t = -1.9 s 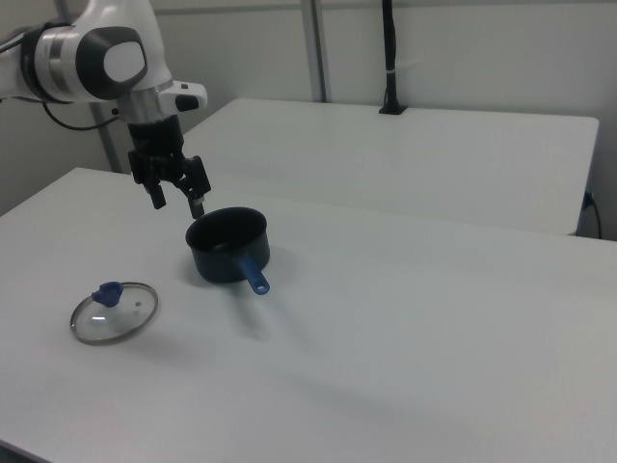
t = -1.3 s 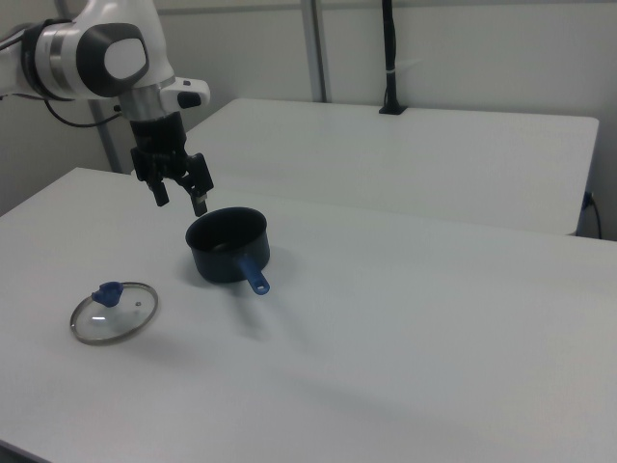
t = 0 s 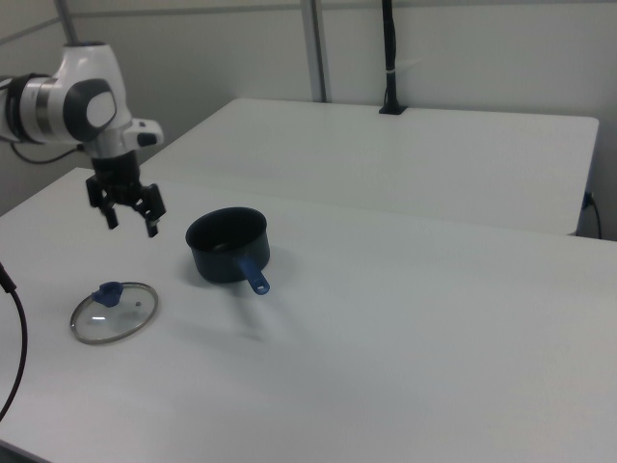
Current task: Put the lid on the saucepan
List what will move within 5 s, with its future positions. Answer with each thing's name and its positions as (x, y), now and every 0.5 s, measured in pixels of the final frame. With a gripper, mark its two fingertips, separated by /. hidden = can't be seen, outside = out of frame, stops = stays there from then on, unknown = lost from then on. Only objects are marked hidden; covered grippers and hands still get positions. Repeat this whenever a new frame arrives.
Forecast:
glass lid with blue knob: (114, 312) (114, 312) (114, 312) (111, 312) (110, 311) (111, 310) (112, 308) (115, 298) (121, 280) (141, 270) (166, 262)
gripper: (154, 234)/(118, 227) (120, 267)/(81, 264) (126, 286)/(89, 285) (124, 293)/(95, 292) (125, 293)/(99, 292) (125, 288)/(100, 287) (126, 286)/(101, 284) (119, 285)/(95, 281) (128, 263)/(103, 258) (155, 254)/(133, 249) (176, 247)/(157, 237)

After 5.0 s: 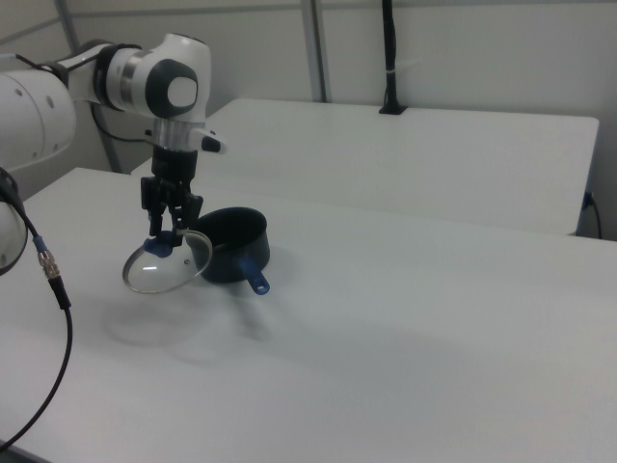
glass lid with blue knob: (167, 261) (174, 255) (182, 249) (191, 242) (200, 236) (208, 229) (215, 223) (222, 218) (226, 215) (226, 218) (226, 221)
gripper: (176, 247)/(157, 237) (177, 245)/(159, 234) (188, 237)/(172, 225) (197, 232)/(183, 219) (204, 227)/(191, 212) (210, 221)/(199, 206) (217, 222)/(210, 206) (219, 215)/(213, 198) (228, 211)/(223, 192) (229, 214)/(224, 196) (230, 217)/(226, 199)

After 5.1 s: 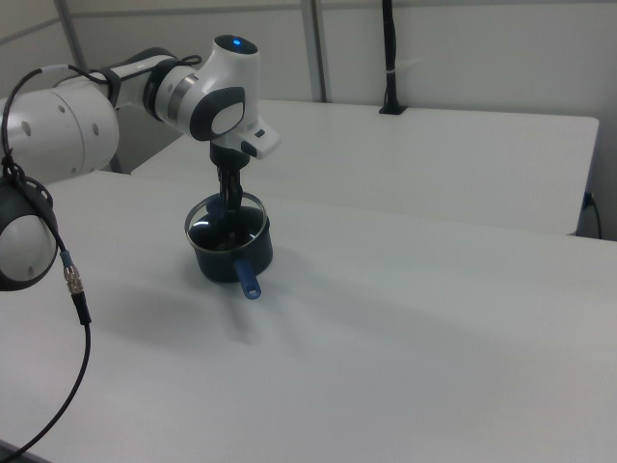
glass lid with blue knob: (226, 222) (229, 219) (231, 220) (233, 221) (228, 225) (221, 230) (213, 235) (213, 238) (212, 240) stops
dark saucepan with blue handle: (231, 247) (231, 247) (233, 247) (234, 247) (230, 250) (224, 254) (218, 257) stops
gripper: (230, 217)/(226, 199) (231, 216)/(227, 198) (236, 218)/(232, 200) (236, 219)/(232, 200) (230, 221)/(229, 202) (223, 225)/(222, 207) (216, 230)/(216, 212) (212, 233)/(212, 216) (213, 235)/(214, 218) (211, 230)/(211, 204) (172, 192)/(153, 173)

